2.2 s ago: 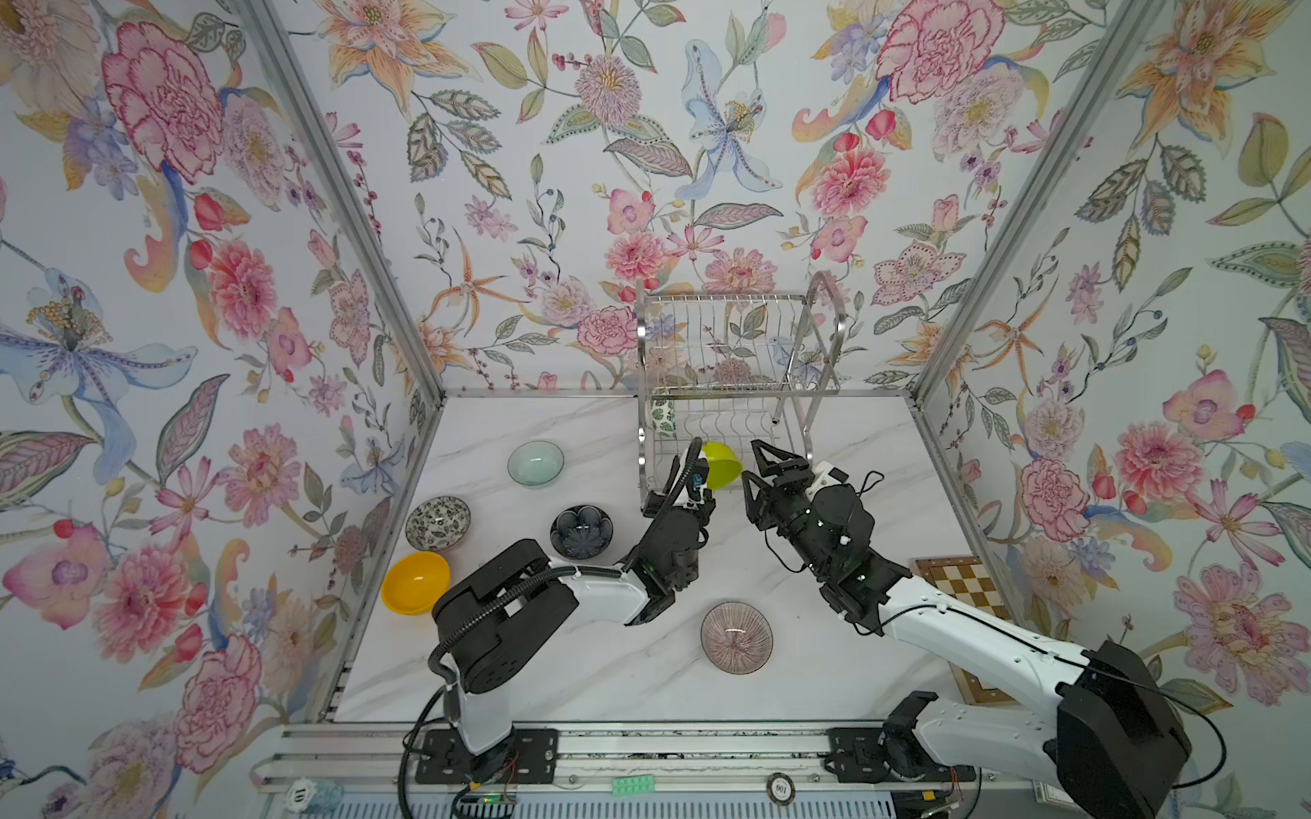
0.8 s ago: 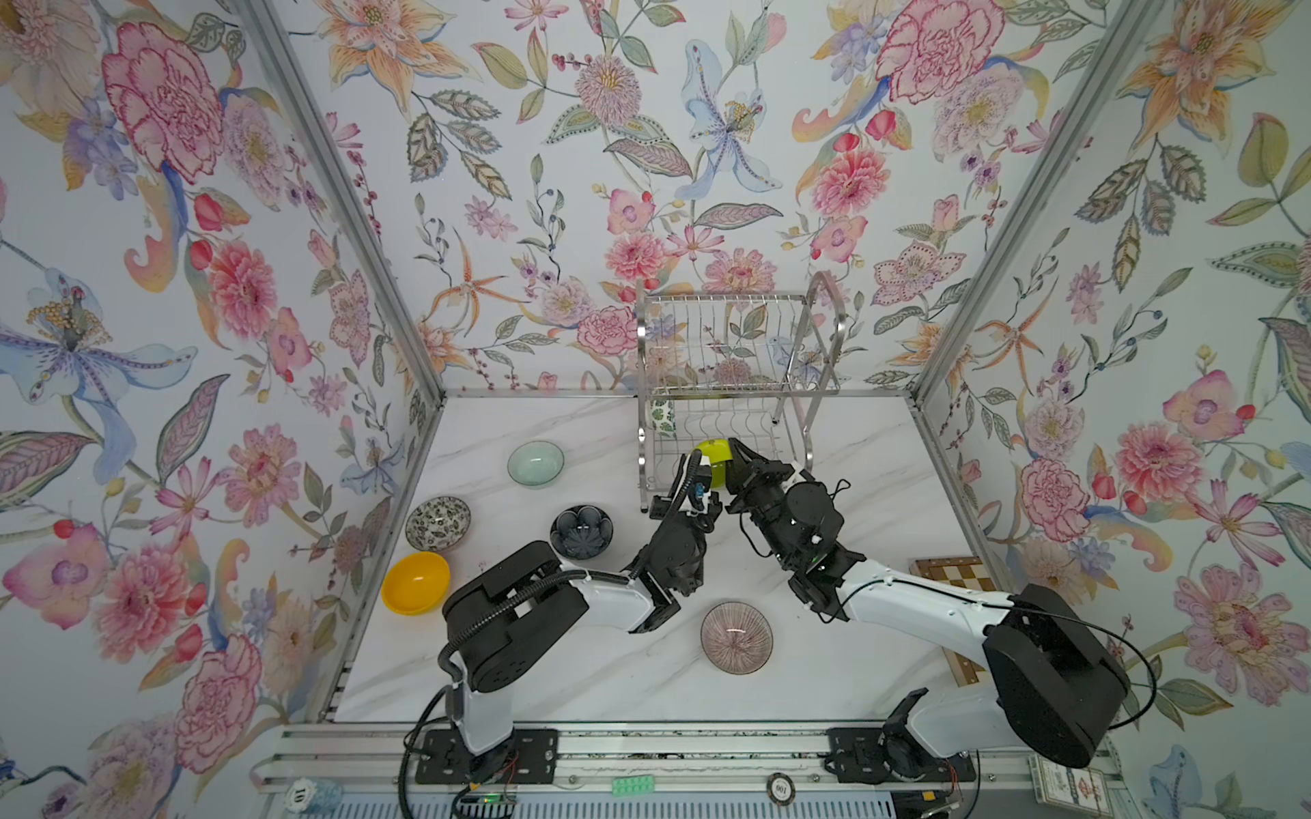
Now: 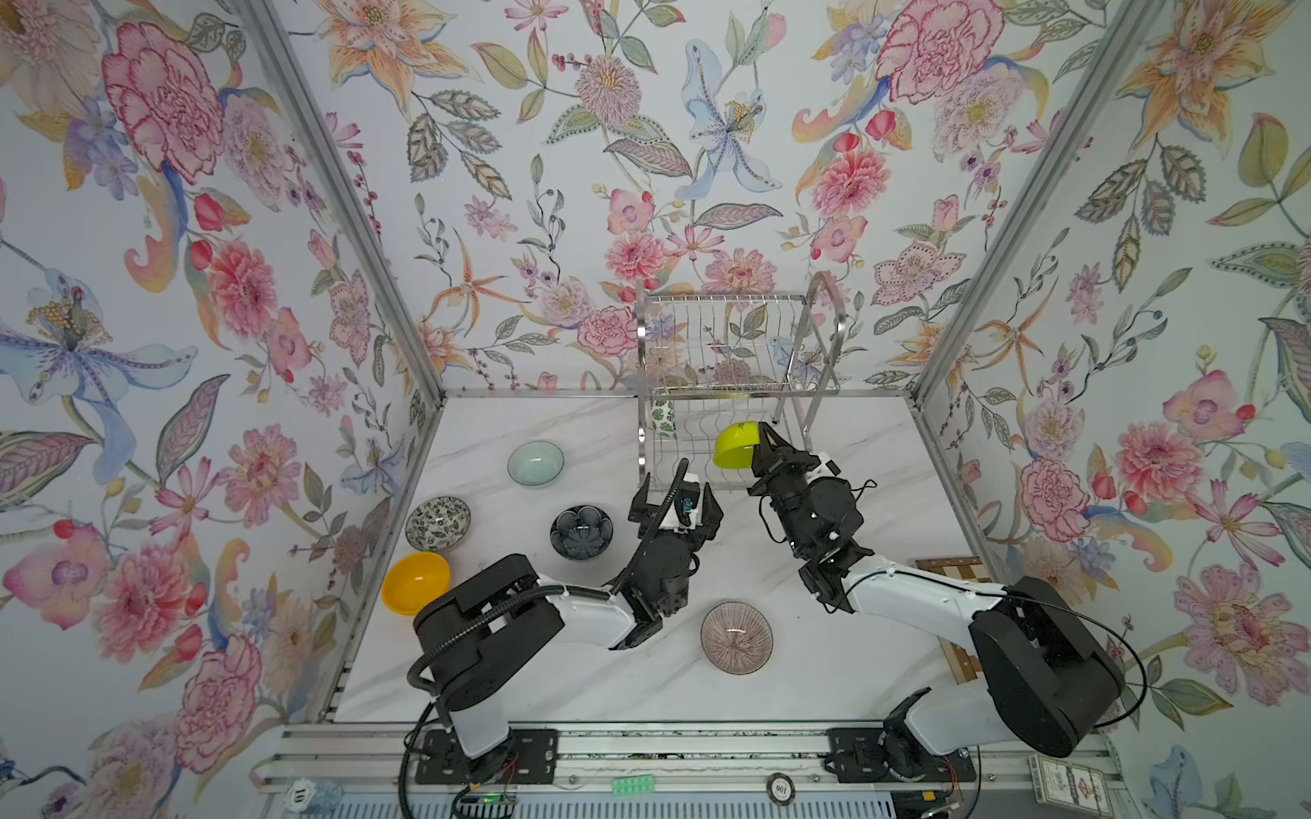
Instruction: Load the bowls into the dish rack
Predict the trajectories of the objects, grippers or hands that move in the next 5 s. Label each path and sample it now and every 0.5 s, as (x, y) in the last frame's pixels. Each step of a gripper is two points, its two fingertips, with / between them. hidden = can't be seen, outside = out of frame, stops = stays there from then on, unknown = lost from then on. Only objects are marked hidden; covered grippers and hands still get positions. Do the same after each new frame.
lime green bowl: (737, 444) (762, 444) (734, 440) (711, 433) (704, 427) (701, 421) (692, 414) stops
robot's left gripper: (651, 476)/(706, 486) (638, 475)/(692, 490) (622, 458)/(675, 469) (600, 453)/(650, 466) (608, 465)/(657, 477) (633, 476)/(679, 496) (632, 468)/(678, 488) stops
robot's right gripper: (762, 423)/(760, 425) (778, 424)/(777, 426) (736, 424)/(736, 425) (704, 415)/(704, 417) (693, 413)/(694, 414) (695, 406)/(696, 407) (685, 402)/(685, 402) stops

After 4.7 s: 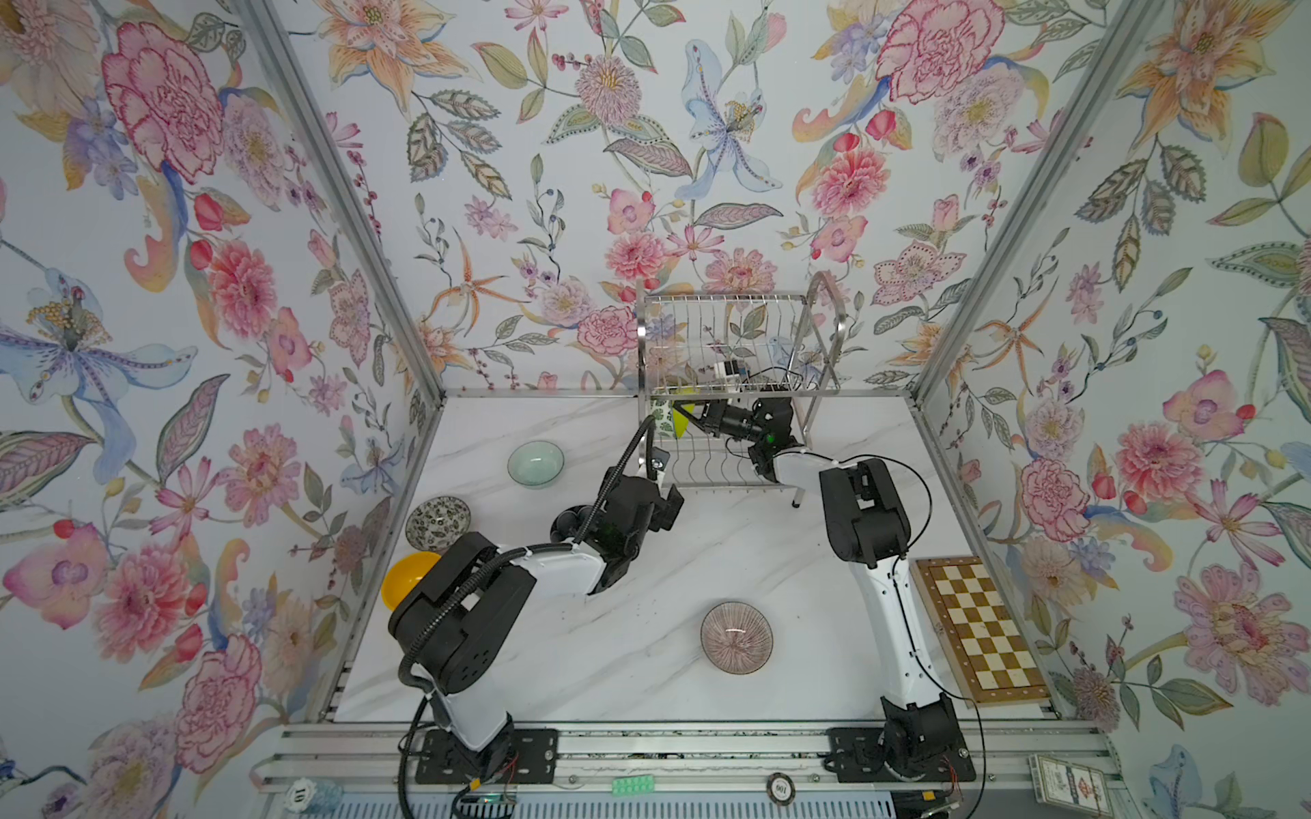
robot's left gripper: (626, 467)/(672, 487) (625, 466)/(671, 487) (625, 466)/(671, 487) (625, 467)/(671, 487) (625, 467)/(671, 488) (625, 467)/(671, 488) (625, 467)/(670, 488) (624, 467)/(670, 488) (622, 463)/(668, 483) (608, 457)/(657, 474) (593, 471)/(649, 476)
robot's right gripper: (675, 404)/(675, 405) (679, 404)/(680, 405) (680, 403)/(681, 405) (680, 403)/(682, 408) (685, 413)/(687, 419) (696, 420)/(699, 425) (705, 427)/(708, 432) (710, 432)/(714, 436) (724, 439)/(732, 443) (729, 459)/(750, 464) (743, 491)/(782, 504)

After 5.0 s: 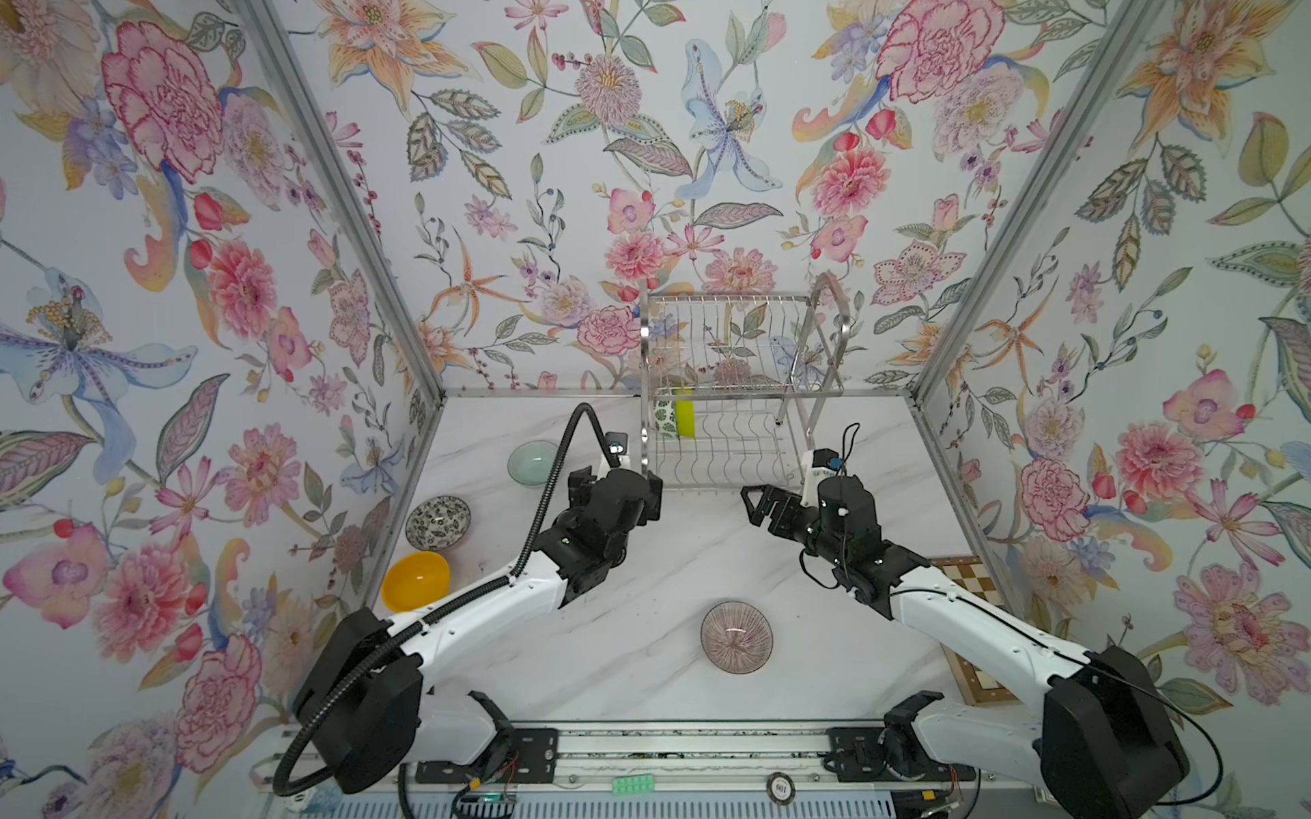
pink striped bowl: (737, 637) (737, 637) (737, 637) (738, 629) (743, 607) (750, 582) (758, 566) (757, 563) (754, 563) (748, 558) (729, 530)
robot's left gripper: (593, 471)/(649, 476) (606, 531)/(659, 535) (616, 541)/(668, 543) (615, 545)/(667, 547) (616, 544)/(668, 545) (616, 542)/(668, 544) (617, 542)/(669, 543) (634, 540)/(685, 544) (651, 547)/(701, 553) (656, 546)/(708, 553) (672, 531)/(723, 534)
robot's right gripper: (743, 491)/(782, 504) (730, 576)/(777, 573) (737, 625)/(788, 617) (738, 626)/(789, 621) (741, 612)/(792, 609) (753, 585)/(804, 586) (759, 563)/(803, 566) (761, 562)/(788, 566) (774, 570)/(782, 571) (776, 554)/(778, 555) (756, 522)/(758, 522)

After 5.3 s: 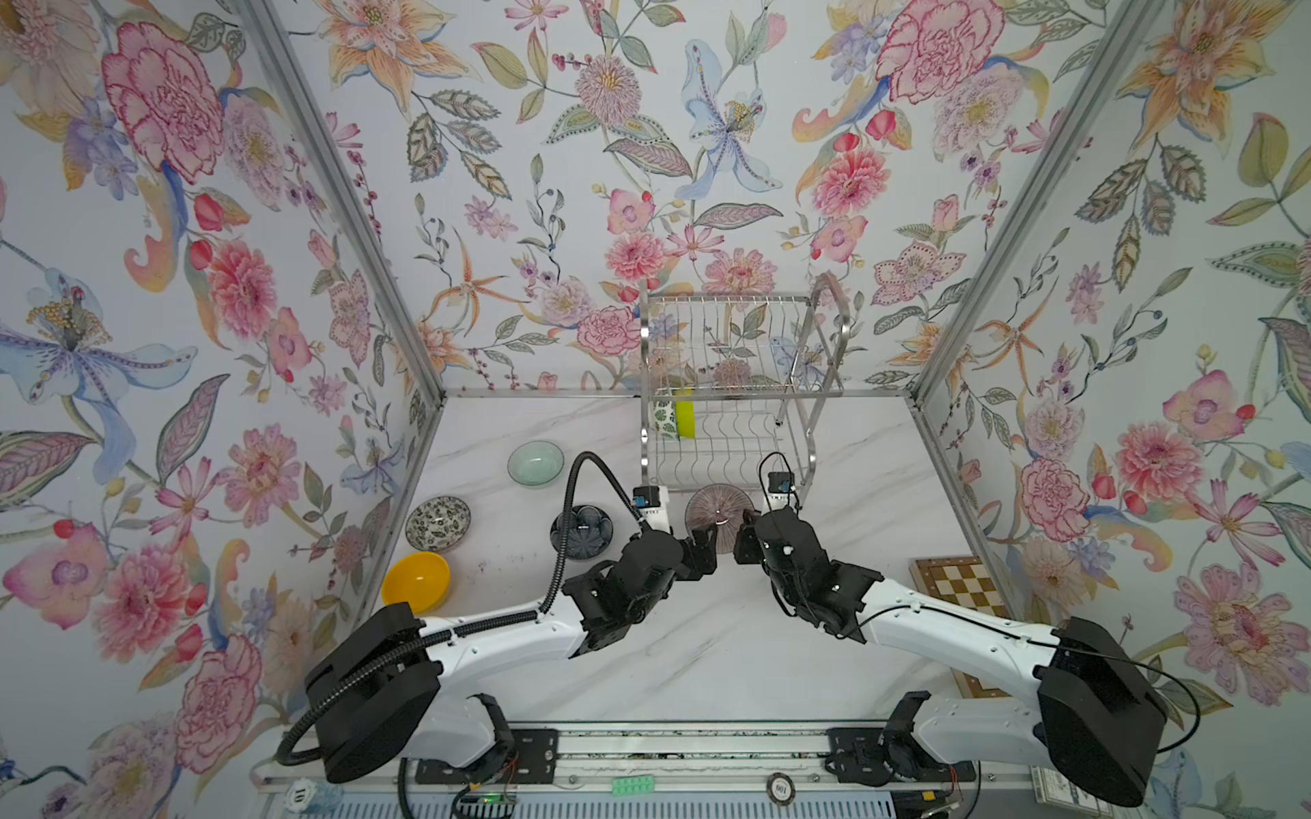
pink striped bowl: (719, 516) (708, 508) (697, 508) (689, 476) (694, 466) (699, 458) (699, 457) (699, 455) (712, 444) (733, 428) (733, 423)
robot's left gripper: (672, 529)/(715, 527) (683, 516)/(691, 515) (672, 513)/(676, 513) (651, 475)/(655, 474) (666, 466)/(671, 466) (674, 465)/(678, 465) (675, 464)/(679, 464) (666, 469)/(682, 469) (637, 473)/(689, 477) (643, 456)/(699, 471) (653, 444)/(701, 469)
robot's right gripper: (746, 513)/(748, 513) (735, 502)/(737, 502) (716, 494)/(743, 496) (790, 435)/(814, 463) (765, 426)/(759, 464) (732, 434)/(722, 458) (713, 433)/(707, 444) (707, 444)/(706, 447) (713, 431)/(713, 433) (744, 421)/(745, 421) (727, 437)/(728, 437)

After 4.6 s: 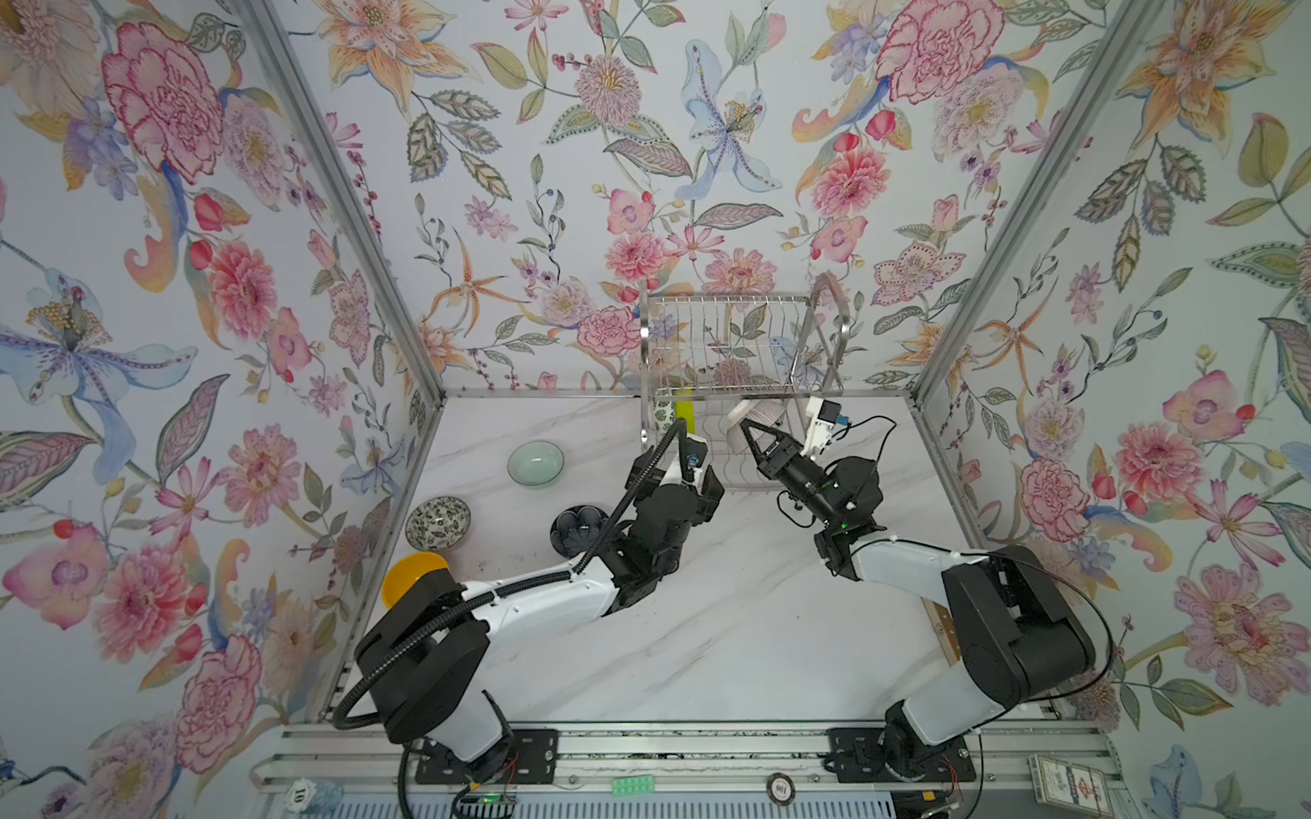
pink striped bowl: (740, 424) (730, 423) (721, 422) (712, 421) (705, 418) stops
robot's right gripper: (743, 422)/(744, 423) (725, 435)/(726, 435) (720, 419)/(720, 419) (709, 404)/(710, 404) stops

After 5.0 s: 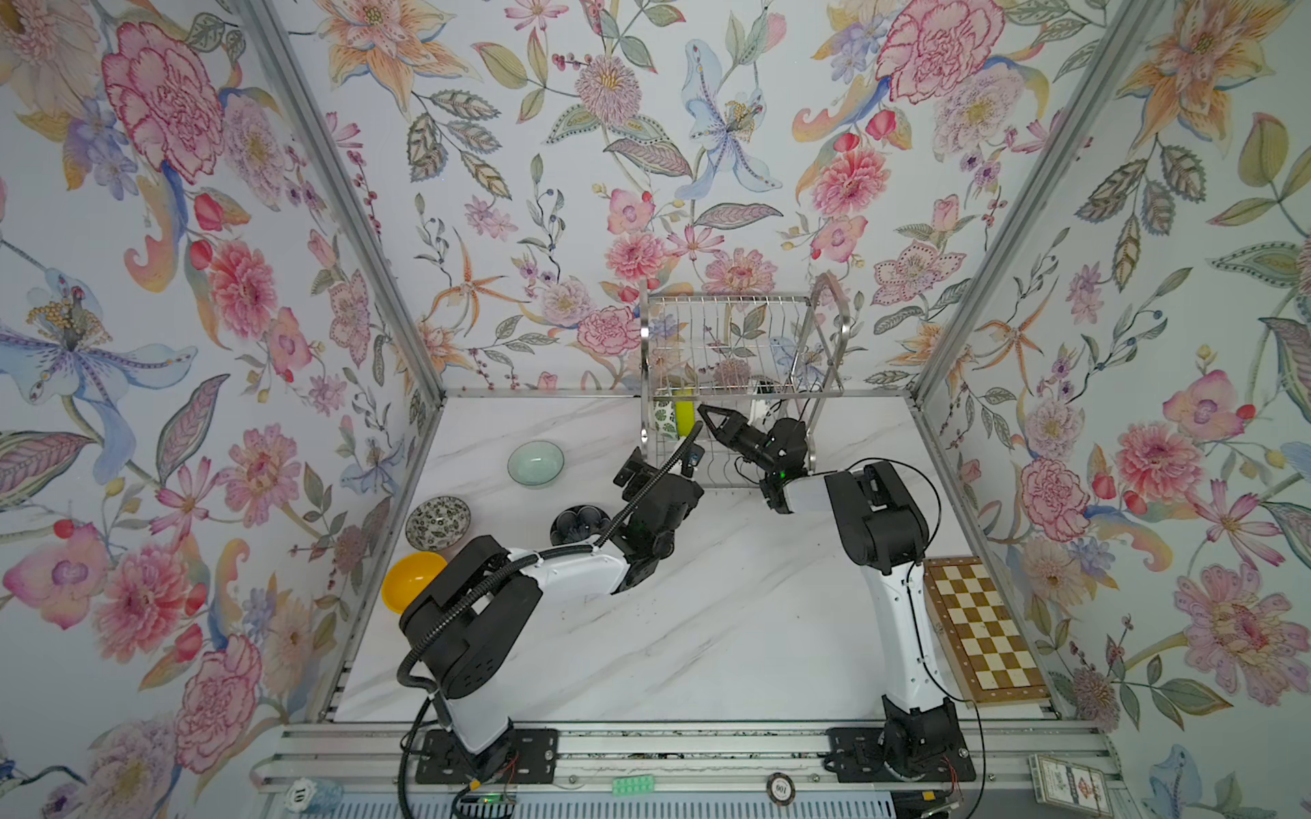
robot's left gripper: (637, 449)/(682, 472) (638, 451)/(684, 472) (627, 463)/(677, 478) (613, 472)/(665, 484) (605, 477)/(658, 486) (601, 481)/(655, 489) (578, 488)/(634, 489) (466, 528)/(520, 503) (412, 574)/(455, 545) (433, 574)/(458, 563) (446, 565)/(451, 563)
robot's right gripper: (699, 407)/(701, 409) (707, 418)/(710, 420) (712, 417)/(716, 419) (694, 423)/(700, 424) (704, 438)/(712, 441) (704, 449)/(717, 452) (704, 464)/(720, 464) (637, 491)/(670, 473) (635, 504)/(674, 483) (651, 489)/(690, 473) (657, 494)/(695, 477)

